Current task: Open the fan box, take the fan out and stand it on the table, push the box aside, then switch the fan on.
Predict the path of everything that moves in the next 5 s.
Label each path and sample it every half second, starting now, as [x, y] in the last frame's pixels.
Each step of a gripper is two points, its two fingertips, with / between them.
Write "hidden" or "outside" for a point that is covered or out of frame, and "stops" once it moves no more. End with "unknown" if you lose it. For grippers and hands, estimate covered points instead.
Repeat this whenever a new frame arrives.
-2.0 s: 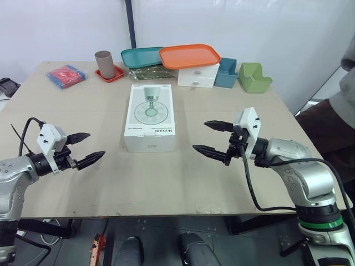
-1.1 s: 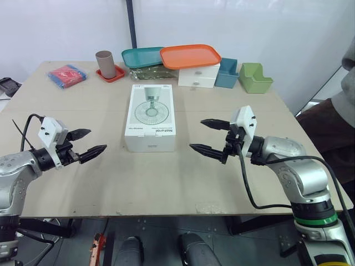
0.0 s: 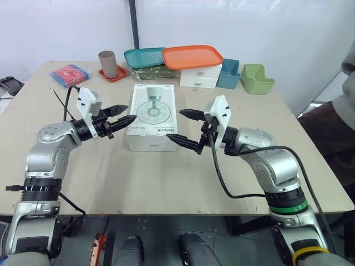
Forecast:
left gripper: [128, 107]/[137, 116] [139, 122]/[141, 124] [138, 122]/[140, 124] [136, 122]/[138, 124] stops
right gripper: [179, 111]/[166, 135] [160, 107]/[148, 132] [161, 112]/[149, 134] [165, 109]/[152, 129] [165, 114]/[153, 135] [163, 115]/[151, 137] [163, 107]/[151, 127] [167, 105]/[153, 123] [171, 130]/[159, 149] [172, 135]/[161, 155] [170, 135]/[160, 155]

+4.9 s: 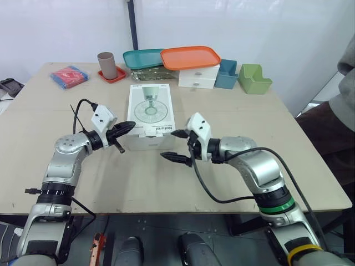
left gripper: [134, 122]/[136, 124] [134, 122]/[136, 124] [135, 122]/[136, 124] [135, 122]/[137, 123] [135, 122]/[137, 123] [135, 122]/[137, 123] [135, 122]/[136, 123] [134, 122]/[136, 124] [133, 122]/[135, 124] [120, 118]/[122, 119] [112, 115]/[113, 116]
right gripper: [170, 133]/[160, 154] [171, 141]/[161, 162] [172, 128]/[161, 148] [174, 135]/[164, 156] [172, 148]/[164, 169] [176, 141]/[165, 158] [175, 142]/[164, 159] [172, 144]/[162, 162] [168, 138]/[159, 156] [162, 128]/[151, 144] [160, 125]/[147, 138]

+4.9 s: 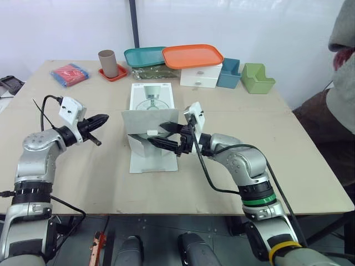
left gripper: [108, 115]/[109, 116] [129, 115]/[130, 116] [142, 116]/[144, 117] [143, 118]/[144, 120] [144, 118]/[146, 119] [145, 118]/[147, 119] [144, 118]/[146, 120] [141, 120]/[142, 122] [136, 120]/[138, 121] stops
right gripper: [159, 125]/[147, 139] [162, 124]/[149, 136] [163, 123]/[150, 136] [157, 126]/[149, 134] [157, 135]/[156, 136] [172, 140]/[170, 142] [182, 141]/[181, 143] [178, 135]/[177, 137] [173, 138]/[172, 139] [170, 140]/[169, 142] [164, 154]/[163, 156]

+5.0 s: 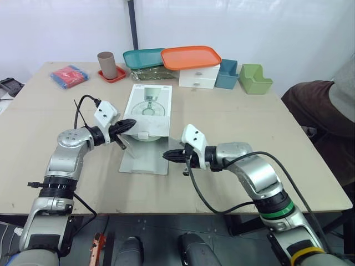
left gripper: [135, 120]/[136, 121] [135, 120]/[136, 122] [133, 121]/[135, 122] [134, 141]/[135, 142] [128, 136]/[129, 138] [124, 140]/[125, 142] [109, 145]/[110, 146] [120, 135]/[121, 137] [121, 132]/[122, 134] [126, 128]/[128, 130] [132, 127]/[133, 129]
right gripper: [164, 154]/[163, 156] [160, 125]/[159, 127] [163, 126]/[162, 127] [164, 125]/[163, 127] [163, 126]/[161, 127] stops

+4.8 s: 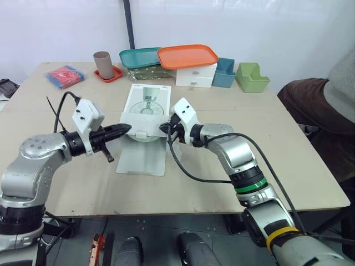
white fan box: [146, 121] [147, 121] [147, 121] [148, 121] [148, 121] [147, 121] [148, 120] [140, 124] [139, 125] stops
mint green desk fan: [148, 121] [148, 121] [148, 121] [148, 121] [148, 121] [148, 121] [149, 120] [140, 126] [139, 129] [139, 132] [139, 133]
left gripper: [130, 125]/[131, 127] [135, 131]/[136, 132] [139, 136]/[141, 138] [144, 142]/[146, 143] [147, 137]/[149, 139] [147, 135]/[148, 138] [145, 136]/[146, 139] [140, 147]/[140, 149] [140, 151]/[140, 153] [139, 155]/[139, 157] [139, 157]/[139, 158]

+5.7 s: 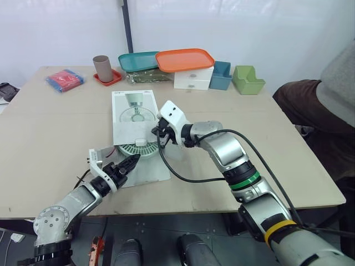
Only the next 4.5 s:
white fan box: [138, 127] [132, 129] [133, 129] [134, 130] [129, 132] [130, 132] stops
mint green desk fan: [138, 132] [133, 135] [134, 136] [135, 137] [130, 139] [131, 140] [132, 139] stops
left gripper: [139, 154]/[140, 156] [134, 158]/[134, 160] [135, 160]/[136, 162] [137, 161]/[137, 163] [131, 163]/[131, 165] [122, 164]/[123, 166] [107, 170]/[107, 172] [95, 168]/[95, 169] [85, 167]/[86, 169] [89, 166]/[90, 167]
right gripper: [152, 130]/[151, 131] [146, 129]/[145, 131] [145, 128]/[144, 130] [145, 129]/[144, 131] [143, 129]/[141, 130] [142, 129]/[140, 130] [142, 129]/[141, 130] [146, 126]/[145, 128] stops

